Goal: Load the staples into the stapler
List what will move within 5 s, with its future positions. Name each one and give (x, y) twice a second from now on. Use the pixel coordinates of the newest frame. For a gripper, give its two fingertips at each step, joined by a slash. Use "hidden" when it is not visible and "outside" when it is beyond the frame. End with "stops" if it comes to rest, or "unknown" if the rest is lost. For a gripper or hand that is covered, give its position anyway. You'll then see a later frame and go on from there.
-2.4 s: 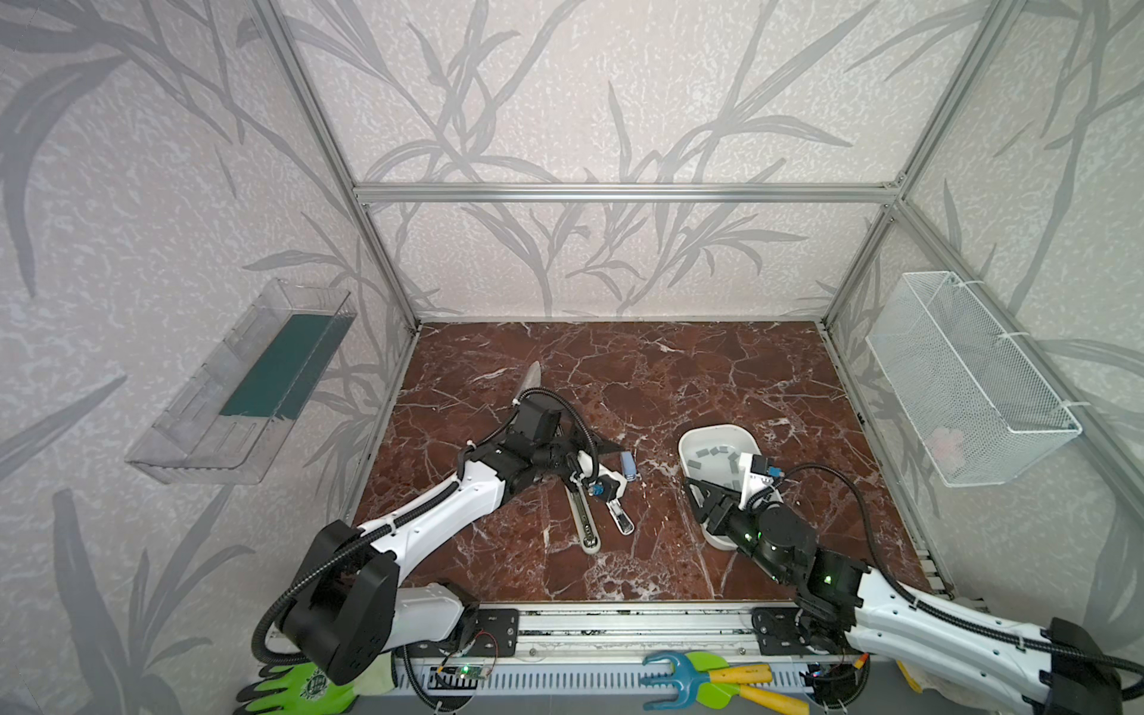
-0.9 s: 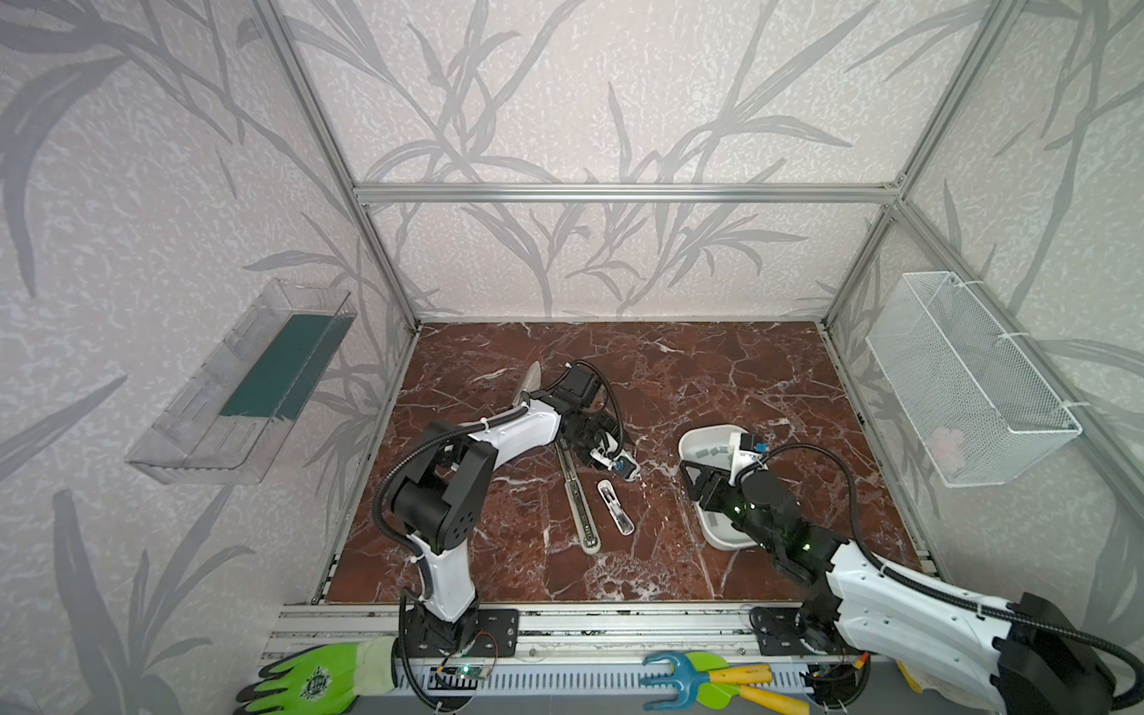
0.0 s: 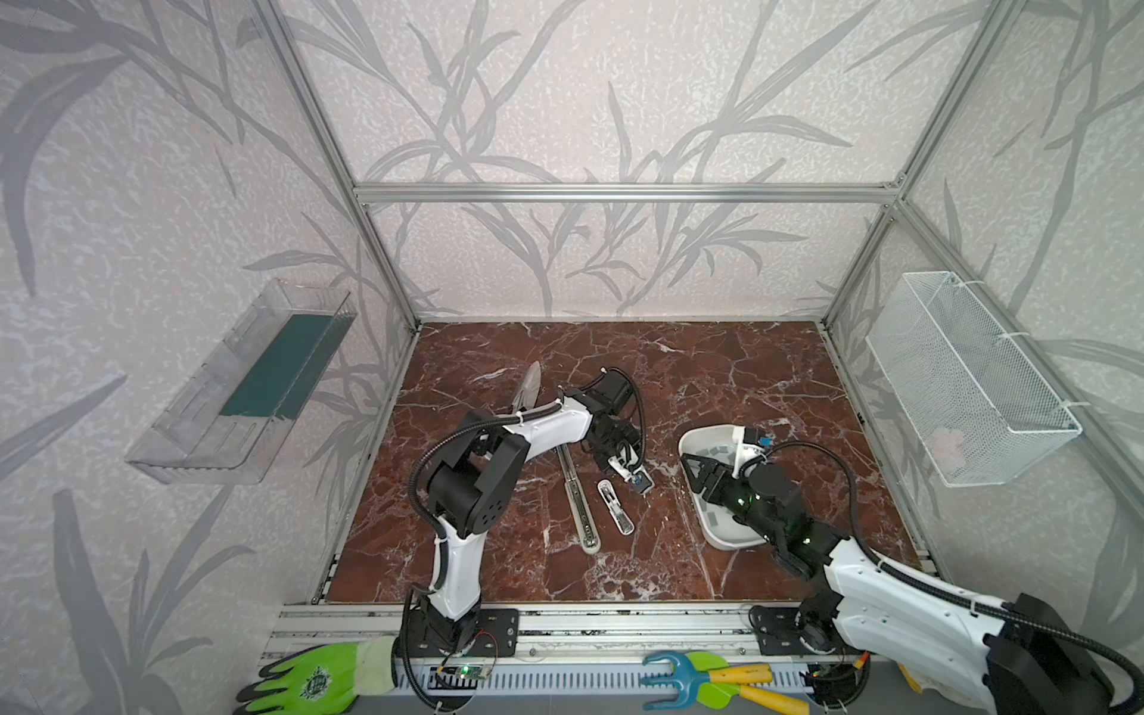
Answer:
small blue stapler: (627, 461) (627, 461) (627, 461) (629, 454) (635, 463) (641, 476) (640, 480) (638, 484) (638, 489) stops
left gripper: (635, 456)/(618, 467) (635, 456)/(622, 465) (635, 456)/(622, 465) (636, 449)/(626, 459) (635, 458)/(630, 470) (637, 469)/(634, 482) (638, 473)/(635, 486) (637, 475)/(633, 488) stops
right gripper: (681, 465)/(685, 454) (681, 463)/(686, 454) (683, 463)/(686, 454) (683, 463)/(688, 454) (663, 475)/(667, 466) (657, 480)/(660, 471) (652, 489)/(655, 479) stops

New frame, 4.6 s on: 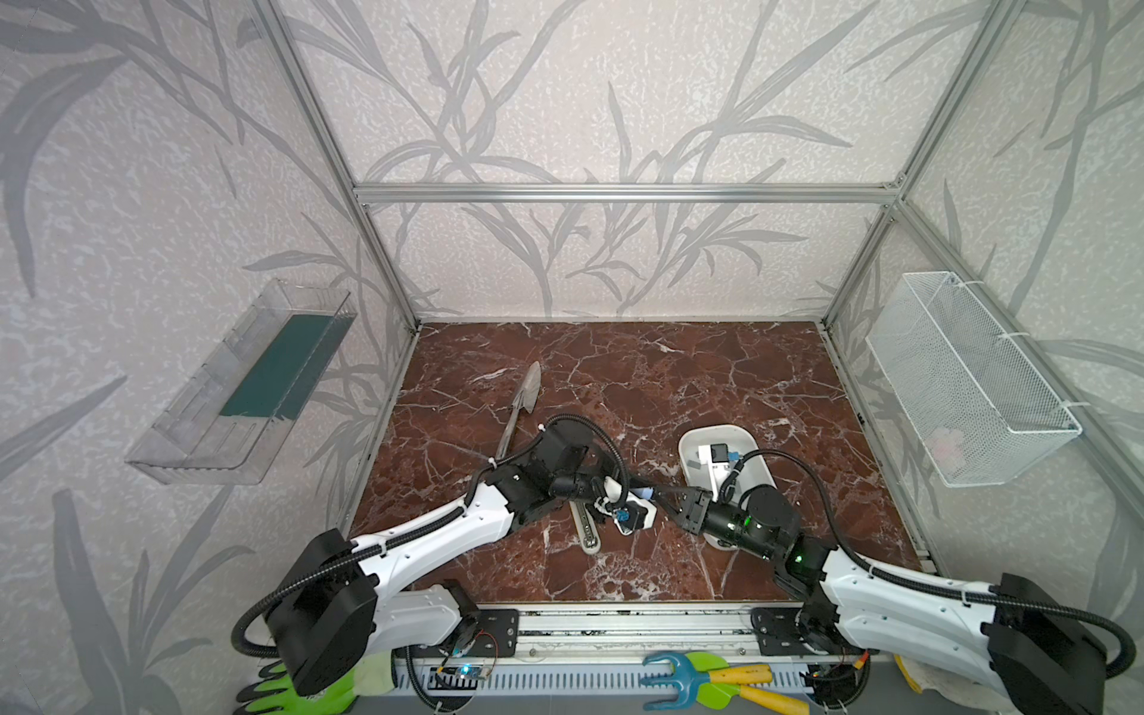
small blue stapler: (640, 495) (641, 493) (640, 487) (638, 479) (650, 471) (658, 472) (664, 480) (666, 496) (668, 510) (652, 507) (640, 504)
left gripper: (636, 486)/(633, 499) (638, 484)/(634, 496) (637, 478)/(633, 490) (635, 470)/(631, 483) (631, 457)/(629, 469) (633, 454)/(628, 473) (639, 460)/(632, 482) (650, 481)/(643, 498) (660, 499)/(652, 512) (650, 497)/(640, 508) (643, 495)/(630, 504)
right gripper: (647, 497)/(651, 488) (653, 498)/(657, 488) (654, 493)/(658, 483) (651, 484)/(654, 475) (671, 483)/(676, 474) (678, 485)/(683, 476) (681, 492)/(686, 481) (680, 506)/(686, 492) (680, 520)/(687, 500) (687, 501)/(695, 487) (697, 484)/(704, 475)

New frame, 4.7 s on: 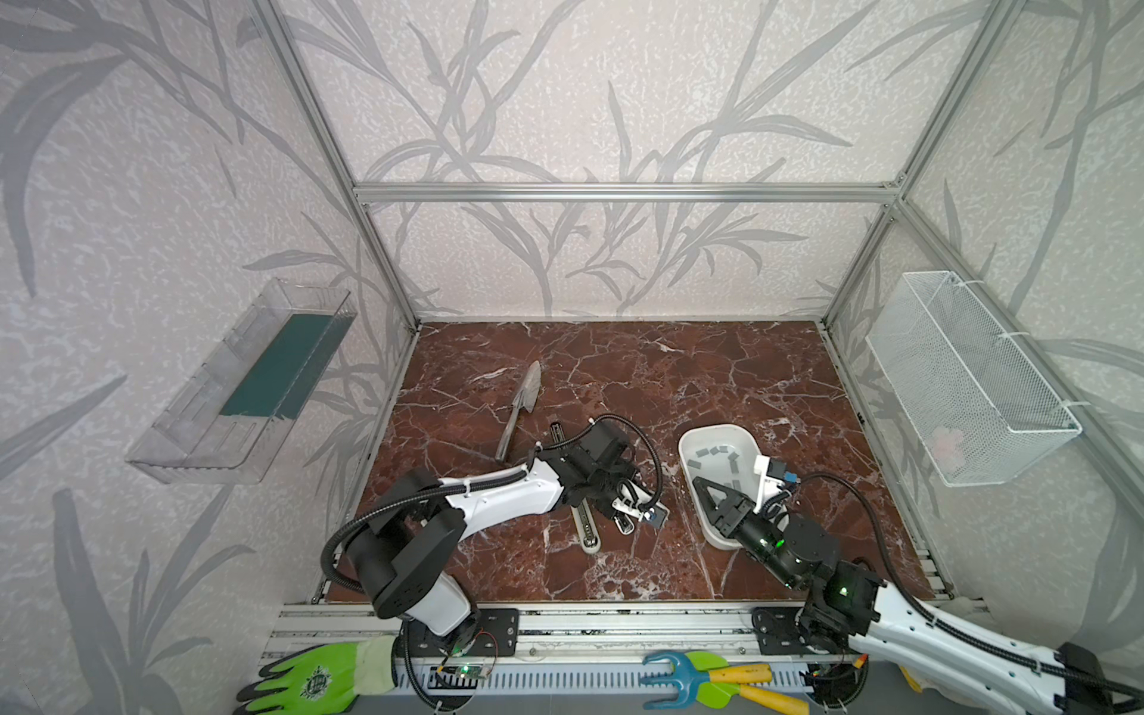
left gripper: (643, 495)/(631, 504) (642, 495)/(629, 503) (641, 495)/(627, 503) (644, 486)/(629, 499) (620, 417)/(607, 454) (577, 395)/(569, 442) (558, 429)/(567, 461) (552, 425)/(552, 458) stops
right gripper: (692, 486)/(699, 477) (701, 482)/(707, 473) (710, 479)/(715, 470) (722, 471)/(727, 462) (723, 461)/(729, 450) (719, 462)/(726, 451) (720, 470)/(729, 465) stops

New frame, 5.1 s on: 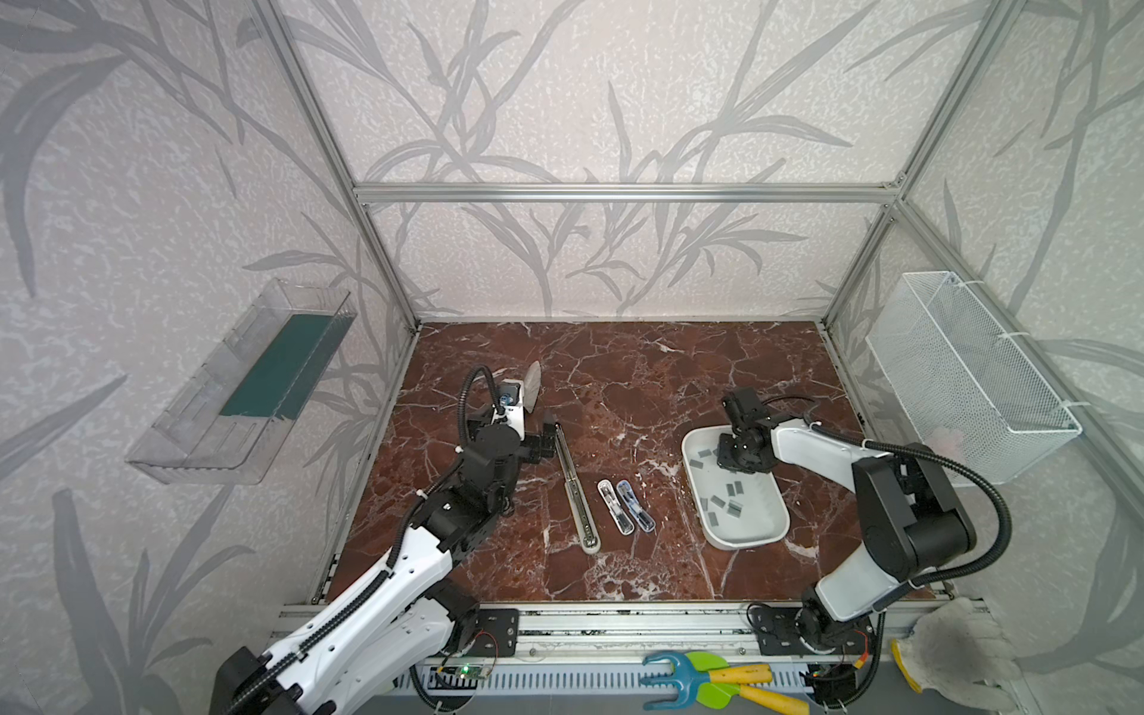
left gripper: (551, 422)/(551, 454) (554, 411)/(556, 447) (541, 440)/(548, 475) (528, 428)/(537, 464) (531, 429)/(540, 465) (530, 425)/(539, 460) stops
right gripper: (727, 465)/(735, 461) (722, 458)/(729, 454) (702, 464)/(708, 459) (656, 455)/(661, 449) (626, 512)/(631, 509) (589, 526)/(594, 522) (582, 526)/(588, 523) stops

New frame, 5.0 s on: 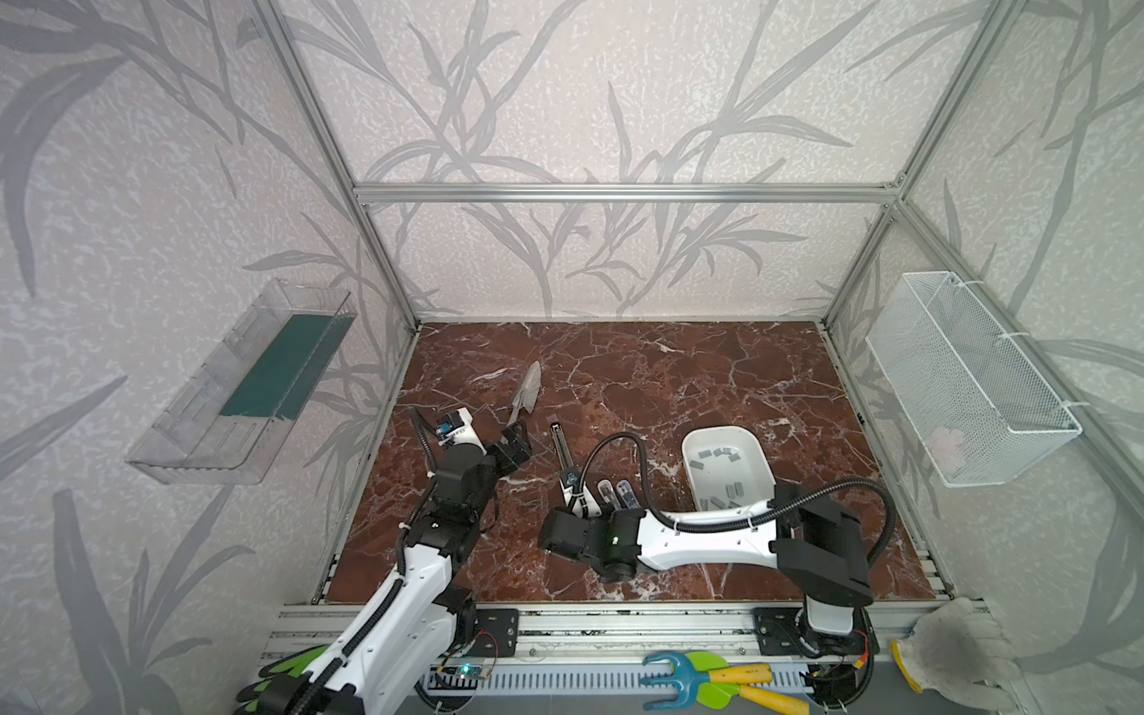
right gripper: (576, 526)/(583, 524) (576, 526)/(583, 524) (576, 526)/(583, 524) (576, 526)/(583, 524) (579, 529)/(586, 527) (582, 533)/(589, 532) (586, 537)/(593, 536) (593, 545)/(600, 543) (597, 551)/(604, 550) stops

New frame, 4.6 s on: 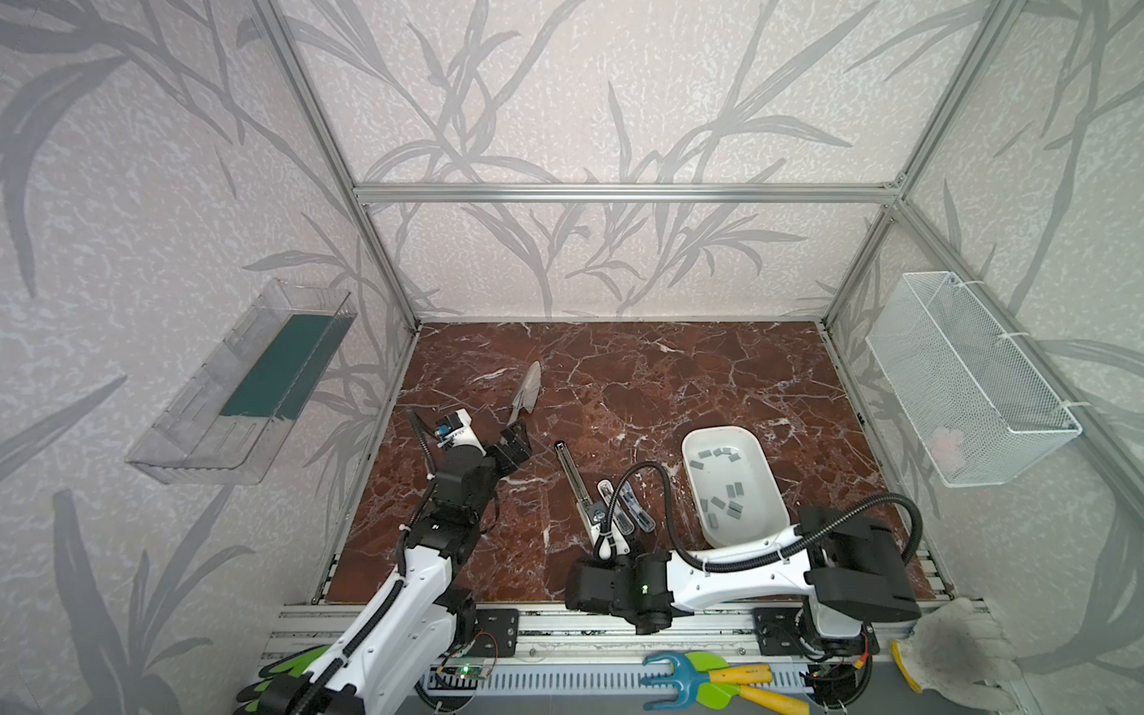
long grey stapler: (584, 506) (584, 506) (584, 506) (582, 503) (572, 490) (567, 475) stops
left gripper: (522, 422)/(531, 452) (522, 422)/(531, 452) (522, 422)/(531, 452) (522, 422)/(531, 452) (522, 422)/(531, 452) (523, 422)/(532, 452) (521, 423)/(530, 454) (518, 439)/(526, 471) (507, 455)/(515, 488) (492, 462)/(502, 497) (492, 464)/(502, 498)
right gripper: (599, 556)/(606, 554) (599, 557)/(606, 555) (599, 557)/(606, 555) (596, 555)/(603, 553) (581, 540)/(588, 538) (575, 525)/(582, 523) (571, 508)/(579, 505) (654, 476)/(663, 471) (720, 462)/(729, 454) (732, 474)/(741, 468) (729, 483)/(740, 480)

